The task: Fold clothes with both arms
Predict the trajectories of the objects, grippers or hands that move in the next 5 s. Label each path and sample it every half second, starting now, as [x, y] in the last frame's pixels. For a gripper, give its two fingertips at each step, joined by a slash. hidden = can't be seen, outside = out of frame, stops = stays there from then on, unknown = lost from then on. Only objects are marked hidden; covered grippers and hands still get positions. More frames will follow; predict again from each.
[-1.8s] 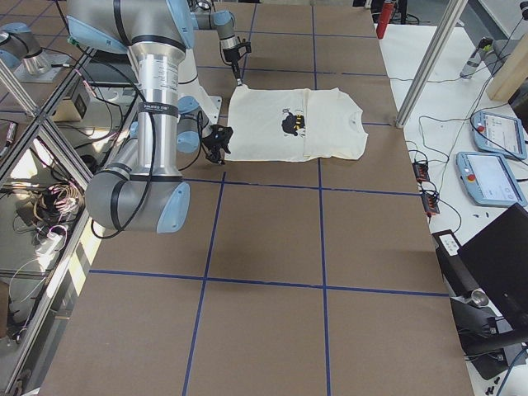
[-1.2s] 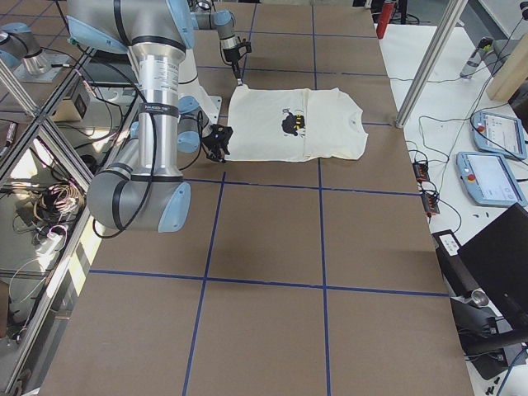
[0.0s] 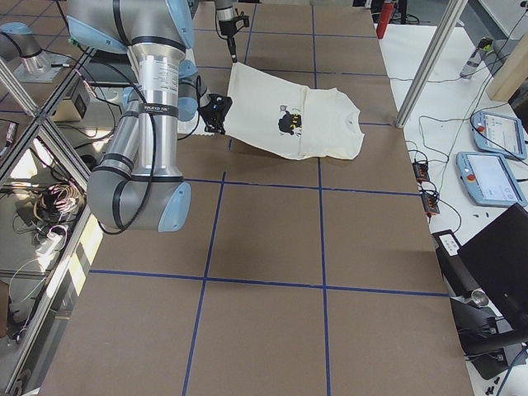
robot's left gripper: [236, 65]/[236, 65] [234, 37]/[234, 37] [269, 42]/[269, 42] [297, 55]/[297, 55] [311, 60]/[311, 60] [319, 72]/[319, 73] [319, 75]/[319, 75] [319, 73]/[319, 76] [307, 64]/[304, 72] [282, 71]/[280, 77] [270, 82]/[268, 86]
robot's right gripper: [224, 134]/[224, 135] [225, 106]/[225, 107] [258, 97]/[258, 98] [298, 113]/[298, 113] [321, 124]/[321, 124] [327, 138]/[327, 138] [327, 143]/[327, 143] [328, 140]/[326, 147] [329, 130]/[327, 144] stops

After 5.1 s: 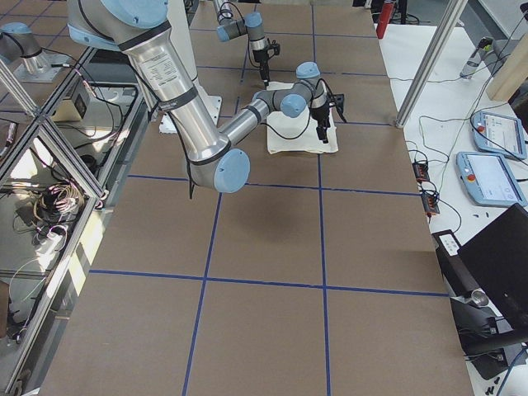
cream T-shirt with black print: [300, 118] [300, 118] [300, 118] [303, 116] [312, 111] [321, 105] [328, 103] stops
robot's left gripper: [269, 82]/[268, 86] [268, 85]/[267, 89] [268, 87]/[268, 88] [271, 85]/[271, 85] [297, 74]/[297, 74] [339, 72]/[339, 72] [357, 72]/[357, 73] [353, 62]/[351, 72] stops
robot's right gripper: [328, 129]/[326, 143] [328, 128]/[326, 143] [328, 129]/[326, 143] [328, 128]/[326, 143] [329, 128]/[326, 142] [329, 128]/[326, 142] [327, 125]/[324, 139] [318, 112]/[312, 127] [319, 112]/[312, 125] [322, 119]/[317, 129] [321, 119]/[318, 125]

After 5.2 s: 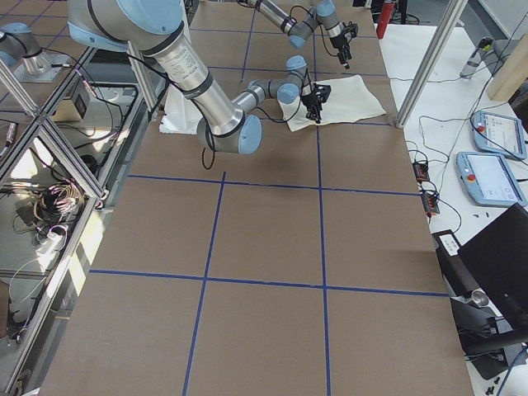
cream T-shirt with black print: [330, 101] [330, 101] [324, 108] [316, 116] [309, 124] stops
robot's left gripper: [350, 60]/[348, 69] [350, 61]/[347, 70] [347, 64]/[345, 73] [337, 69]/[335, 77] [325, 75]/[324, 81] [293, 82]/[293, 85] [269, 92]/[271, 94] [263, 98]/[265, 99] [258, 101]/[260, 102] stops
robot's right gripper: [320, 121]/[319, 123] [318, 120]/[317, 121] [303, 128]/[302, 128] [289, 138]/[289, 138] [288, 129]/[286, 137] [285, 115]/[281, 131] stops

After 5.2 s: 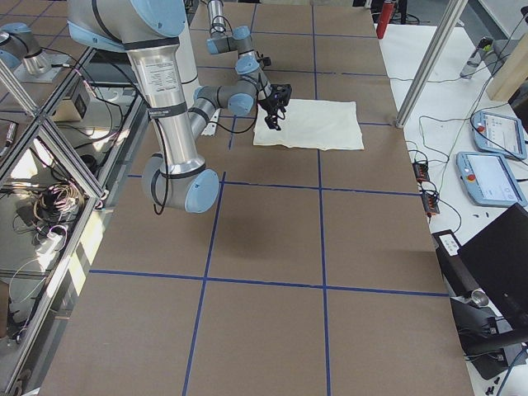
robot's right gripper: [284, 113]/[280, 130] [284, 113]/[280, 130] [284, 114]/[280, 130] [284, 114]/[278, 130] [273, 113]/[264, 127] [264, 122]/[254, 132] [264, 124]/[254, 134] [267, 123]/[256, 133] [269, 123]/[258, 133] [269, 124]/[259, 133] [269, 126]/[264, 130]

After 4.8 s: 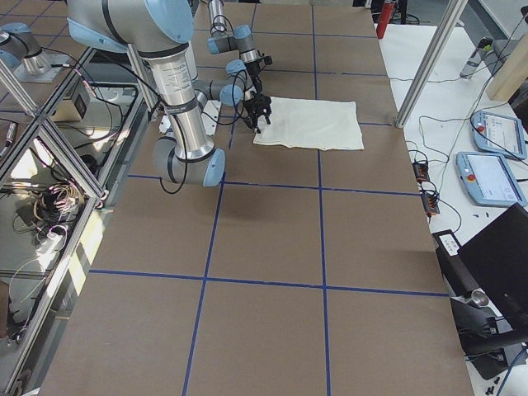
cream T-shirt with black print: [309, 125] [309, 124] [299, 121] [279, 117] [280, 121] [282, 123] [284, 124] [286, 124] stops
robot's left gripper: [262, 101]/[262, 101] [262, 101]/[262, 101] [259, 89]/[259, 89] [248, 64]/[248, 64] [254, 72]/[254, 73] [272, 77]/[272, 77] [289, 83]/[289, 84] [299, 90]/[299, 91] [302, 95]/[302, 96] [300, 93]/[301, 98] [297, 82]/[296, 89]
robot's right gripper: [269, 124]/[261, 132] [270, 127]/[269, 128] [266, 116]/[265, 117] [242, 99]/[241, 100] [252, 104]/[251, 105] [272, 112]/[271, 113] [286, 117]/[285, 118] [295, 123]/[294, 124] [297, 127]/[297, 128] [303, 121]/[297, 129] [295, 110]/[289, 123]

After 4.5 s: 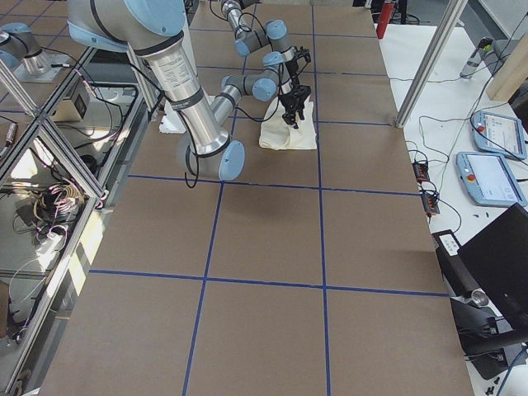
robot's left gripper: [300, 92]/[301, 97] [297, 82]/[296, 89] [296, 81]/[296, 89] [296, 81]/[296, 88] [295, 83]/[294, 90] [291, 91]/[289, 94] [281, 99]/[277, 101] [275, 102]/[272, 105] [274, 103]/[271, 104] [280, 98]/[276, 100] [286, 99]/[280, 100]
robot's right gripper: [303, 121]/[297, 128] [294, 110]/[288, 123] [293, 120]/[289, 132] [315, 132]/[311, 143] [338, 134]/[331, 146] [339, 127]/[333, 140] stops

